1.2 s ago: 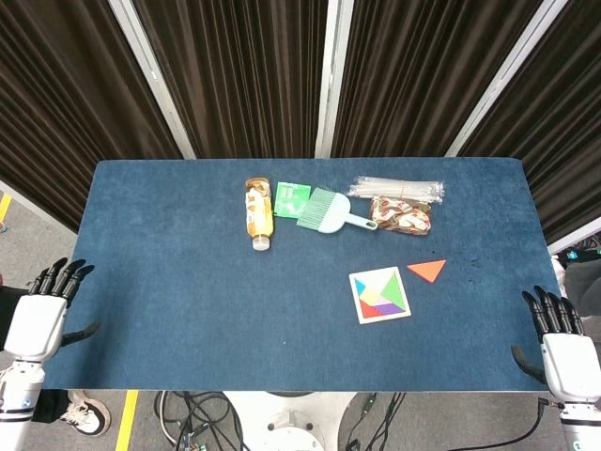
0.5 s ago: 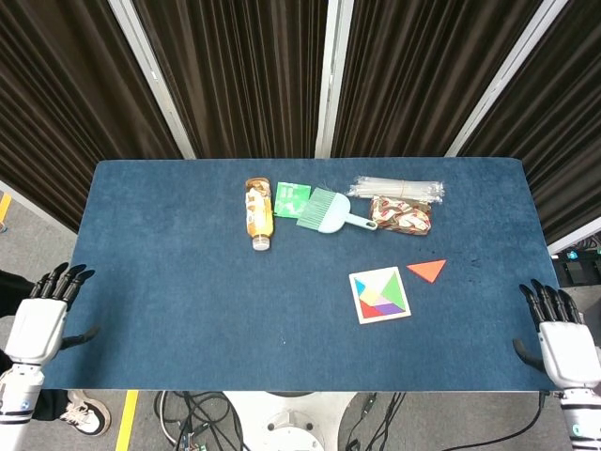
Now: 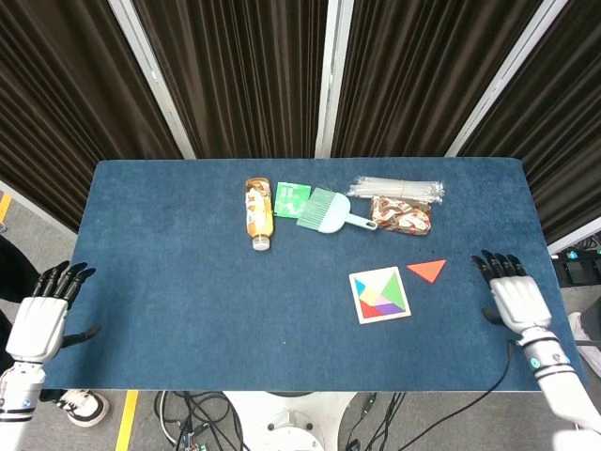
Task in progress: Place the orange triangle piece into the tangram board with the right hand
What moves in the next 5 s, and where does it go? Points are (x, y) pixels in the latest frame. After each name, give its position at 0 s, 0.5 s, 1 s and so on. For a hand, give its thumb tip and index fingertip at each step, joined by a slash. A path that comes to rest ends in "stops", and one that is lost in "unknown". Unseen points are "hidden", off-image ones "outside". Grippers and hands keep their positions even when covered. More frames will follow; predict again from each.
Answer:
orange triangle piece: (428, 270) (428, 270) (428, 270) (428, 270) (429, 272) (420, 268) (388, 274) (378, 278) (376, 279) stops
left robot hand: (100, 326)/(96, 269) (97, 327)/(92, 270) (96, 328)/(91, 272) (96, 330)/(93, 273) (97, 332)/(94, 274) (97, 332)/(94, 274) (95, 331)/(91, 275) (93, 333)/(88, 276) stops
right robot hand: (484, 309)/(472, 256) (443, 292)/(428, 247) (434, 286)/(421, 251) (434, 285)/(425, 258) (433, 287)/(425, 259) (424, 284)/(416, 256) (395, 288)/(384, 263) (385, 292)/(374, 267) (382, 294)/(371, 269) stops

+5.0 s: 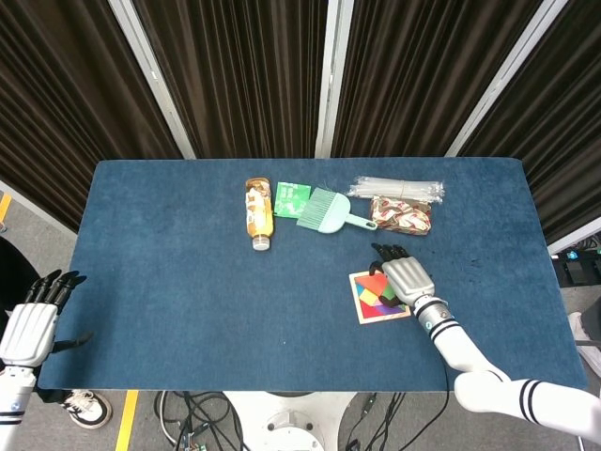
right robot hand: (379, 297)/(370, 272) (380, 296)/(371, 272) (382, 295)/(373, 272) (383, 296)/(374, 272) (386, 294)/(373, 259) (392, 285)/(378, 241) (391, 282)/(376, 236) (388, 282)/(373, 236) (381, 282)/(366, 235) (365, 284)/(348, 237) (363, 286)/(347, 238)

